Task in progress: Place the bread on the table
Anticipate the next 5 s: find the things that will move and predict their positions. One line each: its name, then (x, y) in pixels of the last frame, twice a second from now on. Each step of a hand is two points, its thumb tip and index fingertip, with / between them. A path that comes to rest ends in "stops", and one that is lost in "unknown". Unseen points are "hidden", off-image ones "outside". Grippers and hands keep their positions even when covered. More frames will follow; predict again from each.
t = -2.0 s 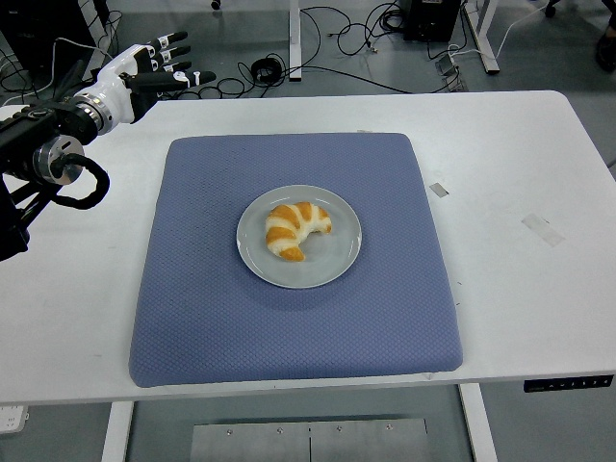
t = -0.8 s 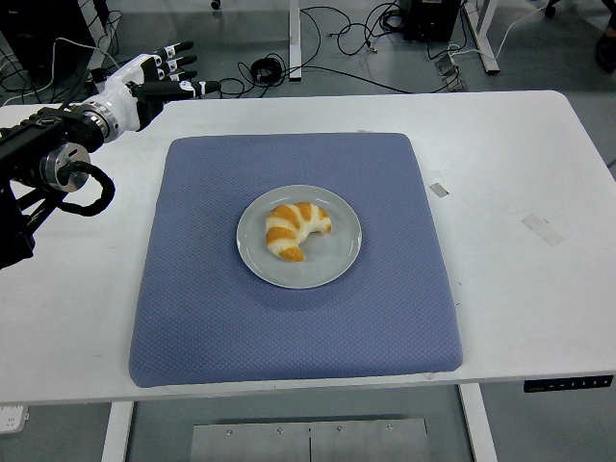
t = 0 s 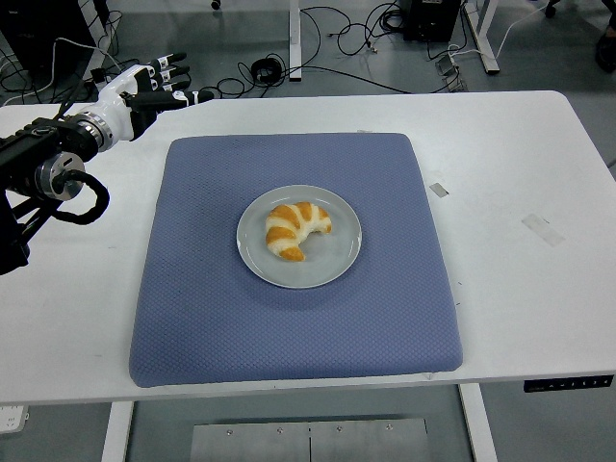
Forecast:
striped croissant bread: (297, 229) (297, 229) (297, 229) (297, 229) (297, 229) (297, 229) (297, 229) (297, 229) (296, 235) (295, 244) (292, 245)
black and white robot hand: (213, 95)/(186, 55) (256, 84)/(237, 26) (282, 131)/(285, 58) (285, 184)/(301, 111) (289, 216)/(309, 148) (300, 235)/(321, 171) (304, 247)/(324, 186) (300, 253)/(320, 193) (301, 250)/(321, 203) (303, 240)/(320, 209) (301, 234)/(317, 213)

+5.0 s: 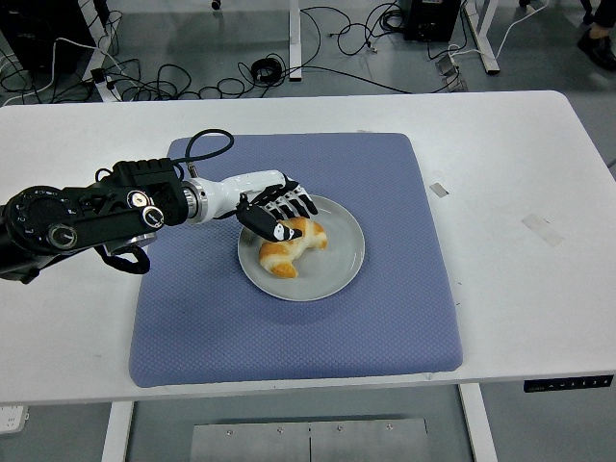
striped croissant bread: (292, 245) (292, 243) (285, 225) (257, 186) (220, 174) (192, 190) (185, 197) (185, 210) stops
black and white robot hand: (301, 234)/(317, 213) (301, 231)/(316, 212) (294, 213)/(307, 195) (264, 173)/(276, 154) (226, 160)/(236, 141) (197, 176)/(206, 158) (192, 184)/(200, 166) (192, 196)/(200, 179) (192, 199)/(200, 166) (194, 198)/(196, 145) (198, 170)/(191, 112)

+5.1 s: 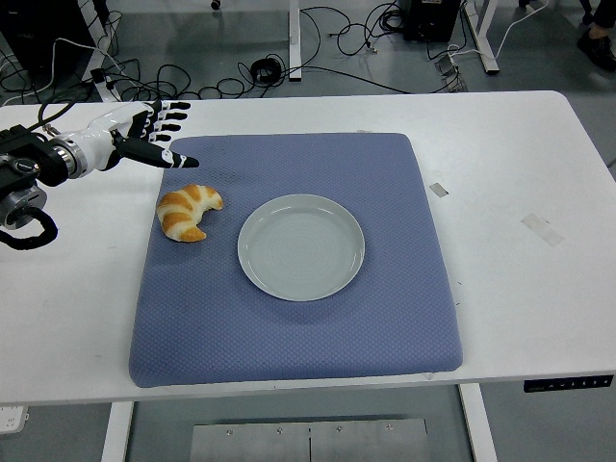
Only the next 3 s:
black and white robot hand: (198, 164)/(190, 105) (180, 93)/(160, 42) (137, 36)/(107, 0) (114, 25)/(81, 0) (109, 27)/(74, 0) (111, 27)/(77, 0) (115, 24)/(81, 0)

